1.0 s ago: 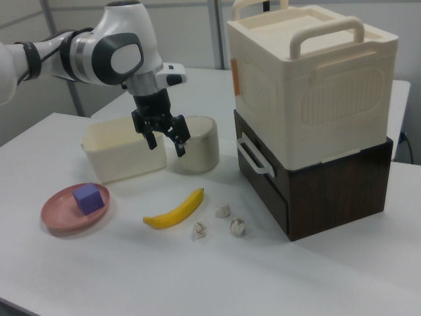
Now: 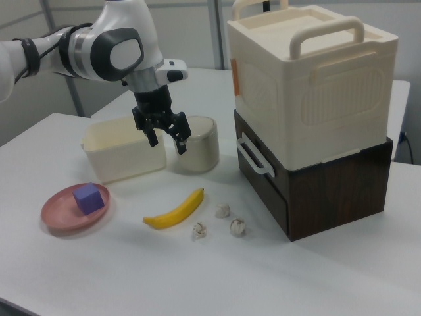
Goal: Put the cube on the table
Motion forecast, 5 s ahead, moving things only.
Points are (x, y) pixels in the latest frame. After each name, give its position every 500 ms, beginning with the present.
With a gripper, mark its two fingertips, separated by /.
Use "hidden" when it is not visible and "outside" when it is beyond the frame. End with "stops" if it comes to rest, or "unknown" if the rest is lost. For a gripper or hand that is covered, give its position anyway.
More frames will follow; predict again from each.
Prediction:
purple cube: (88, 199) (88, 199) (88, 199) (88, 199) (88, 199) (88, 199) (88, 199) (87, 194) (93, 183) (148, 196) (155, 205)
gripper: (183, 153)/(157, 146) (180, 156)/(154, 150) (179, 157)/(153, 151) (174, 159)/(147, 152) (134, 161)/(112, 153) (95, 174)/(77, 163) (87, 198)/(72, 185) (92, 203)/(83, 194) (90, 188)/(81, 180) (157, 203)/(146, 196) (174, 209)/(156, 199)

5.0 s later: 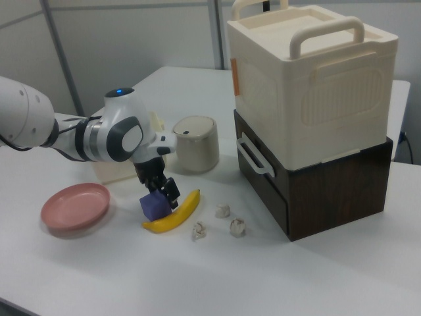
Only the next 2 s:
gripper: (175, 208)/(157, 198) (173, 177)/(153, 169) (191, 153)/(166, 145) (197, 150)/(172, 138) (194, 147)/(169, 136)

